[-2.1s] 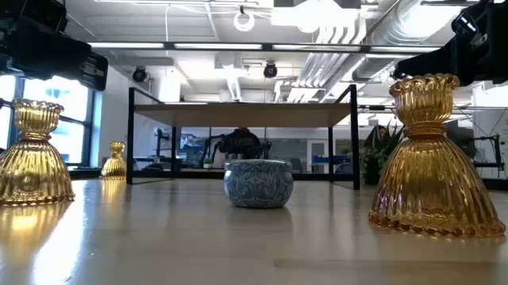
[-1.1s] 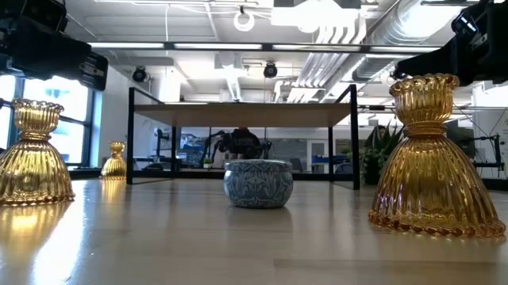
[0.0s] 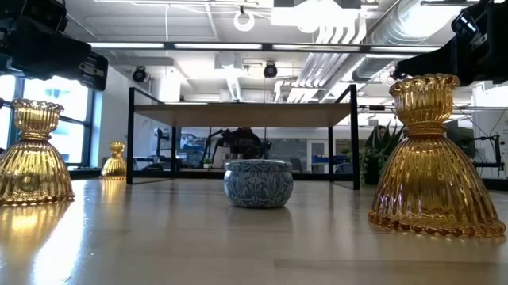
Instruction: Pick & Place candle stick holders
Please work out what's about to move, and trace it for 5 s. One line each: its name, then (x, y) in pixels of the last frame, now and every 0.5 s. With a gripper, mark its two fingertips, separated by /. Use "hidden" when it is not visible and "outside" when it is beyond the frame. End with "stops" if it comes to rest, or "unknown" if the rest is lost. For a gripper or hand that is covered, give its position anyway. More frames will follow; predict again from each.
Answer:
robot's left gripper: (90, 59)/(89, 58) (90, 59)/(89, 58) (89, 58)/(89, 58) (96, 59)/(95, 58) (121, 50)/(120, 49) (135, 52)/(129, 42) outside outside (122, 4)/(140, 3) (107, 47)/(128, 48) (139, 87)/(158, 85)
robot's right gripper: (398, 65)/(397, 66) (398, 64)/(397, 65) (403, 49)/(402, 50) (401, 63)/(400, 65) (396, 62)/(393, 70) (397, 61)/(394, 68) (397, 61)/(394, 67) (396, 72)/(394, 77) (398, 70)/(394, 77) (399, 69)/(394, 77) (397, 77)/(392, 85)

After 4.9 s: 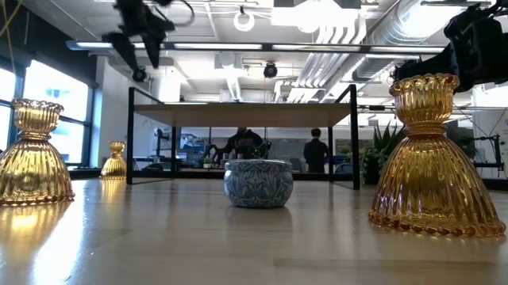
robot's left gripper: (137, 71)/(155, 69) (135, 116)/(153, 118) (112, 114)/(131, 118) (118, 127)/(135, 130) (109, 125)/(128, 129) (106, 126)/(125, 130) (106, 126)/(124, 131) (106, 127)/(125, 133) (106, 127)/(126, 134) (106, 134)/(126, 139) (106, 139)/(127, 144)
robot's right gripper: (398, 76)/(393, 84) (398, 77)/(393, 85) (399, 82)/(393, 89) (400, 83)/(394, 90) (402, 84)/(395, 92) (404, 88)/(396, 95) (406, 86)/(397, 94) stops

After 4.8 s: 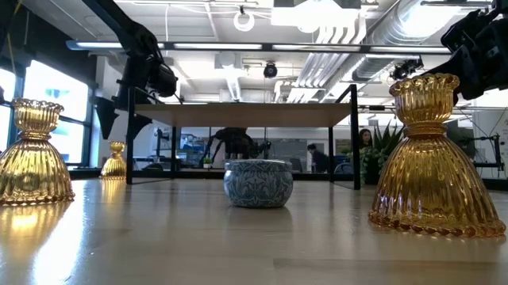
amber glass candlestick holder: (116, 161) (116, 161) (116, 161) (117, 160) (119, 160) (117, 155) (115, 149) (114, 144) (113, 138) (115, 120) (146, 78)
robot's left gripper: (106, 137)/(127, 142) (110, 145)/(131, 150) (112, 145)/(133, 150) (111, 151)/(132, 156) (113, 152)/(128, 155) (114, 152)/(125, 154) (114, 139)/(124, 141) (112, 137)/(122, 139) (110, 129)/(120, 132) (112, 115)/(122, 117) (138, 73)/(149, 71)

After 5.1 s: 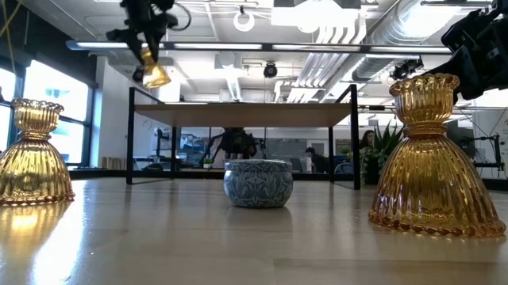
amber glass candlestick holder: (154, 69) (176, 73) (187, 85) (185, 97) stops
robot's left gripper: (146, 64)/(156, 61) (173, 58)/(181, 53) (179, 85)/(186, 82) (181, 93)/(191, 89) (183, 92)/(199, 83) (198, 56)/(213, 45) (206, 2)/outside outside outside outside outside
robot's right gripper: (408, 86)/(398, 94) (406, 87)/(397, 95) (406, 85)/(397, 94) (406, 87)/(397, 96) (407, 89)/(398, 97) (407, 89)/(398, 97) (407, 54)/(395, 60) outside outside (383, 0)/(384, 5) (406, 47)/(412, 50)

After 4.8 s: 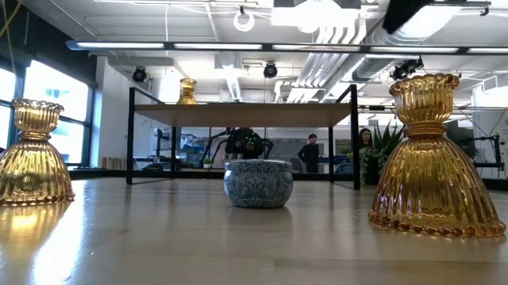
robot's left gripper: outside outside outside outside outside outside outside stops
robot's right gripper: (388, 32)/(391, 36) (404, 60)/(416, 63) (422, 115)/(433, 112) (415, 151)/(427, 150) (408, 158)/(420, 158) (408, 158)/(420, 158) (405, 158)/(417, 158) (392, 156)/(406, 158) (372, 152)/(385, 156) stops

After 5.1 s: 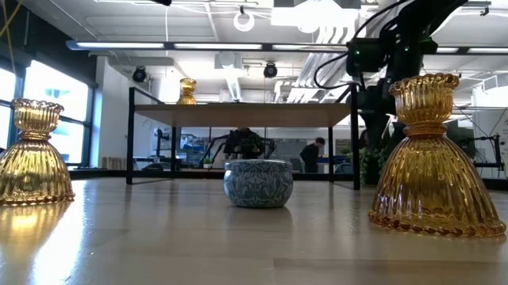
wooden shelf with black metal frame: (243, 135) (240, 135) (238, 135) (236, 135) (234, 135) stops
robot's left gripper: (172, 2)/outside (172, 1)/outside (172, 1)/outside (172, 1)/outside (172, 1)/outside (172, 1)/outside (172, 1)/outside (172, 1)/outside (160, 5)/outside (157, 0)/outside outside
robot's right gripper: (371, 151)/(391, 155) (370, 147)/(392, 156) (369, 147)/(392, 156) (361, 145)/(387, 154) (360, 142)/(386, 153) (365, 139)/(390, 152) (367, 138)/(397, 153) (365, 135)/(403, 153) (357, 139)/(391, 155) (398, 113)/(426, 123) (422, 129)/(433, 127)

